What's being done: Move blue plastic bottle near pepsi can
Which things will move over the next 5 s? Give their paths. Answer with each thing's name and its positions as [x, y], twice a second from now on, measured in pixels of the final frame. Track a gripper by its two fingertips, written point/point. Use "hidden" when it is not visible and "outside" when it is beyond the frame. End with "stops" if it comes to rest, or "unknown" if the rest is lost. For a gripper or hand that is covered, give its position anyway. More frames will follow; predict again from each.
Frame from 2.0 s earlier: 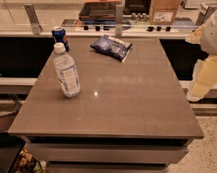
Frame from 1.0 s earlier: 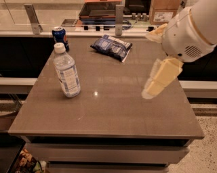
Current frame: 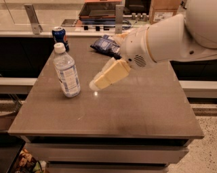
clear plastic water bottle with blue label: [67, 72] [67, 72] [67, 72] [67, 72] [67, 72] [67, 72] [66, 72] [65, 73] [64, 73] [64, 73] [62, 73]
robot gripper with yellow fingers: [92, 86]/[113, 36] [91, 85]/[112, 36] [83, 88]/[104, 42] [74, 92]/[96, 50] [68, 93]/[90, 53] [62, 95]/[85, 55] [57, 92]/[79, 58] [54, 86]/[73, 60] [51, 81]/[67, 63] [51, 80]/[65, 64] [51, 79]/[62, 65]

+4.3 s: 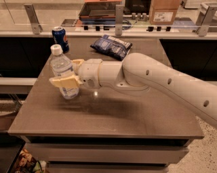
clear plastic water bottle with blue label: [64, 73] [63, 73] [65, 68] [69, 60] [75, 49] [78, 38] [81, 32] [81, 30] [75, 33] [74, 34] [74, 35]
robot gripper with yellow fingers: [51, 80]/[66, 64] [51, 80]/[63, 65] [53, 74]/[64, 60] [58, 66]/[69, 53] [63, 53]/[74, 42] [67, 42]/[77, 32] [71, 36]/[80, 26] [71, 33]/[80, 25] [66, 35]/[75, 28] [65, 36]/[74, 29] [65, 37]/[73, 30]

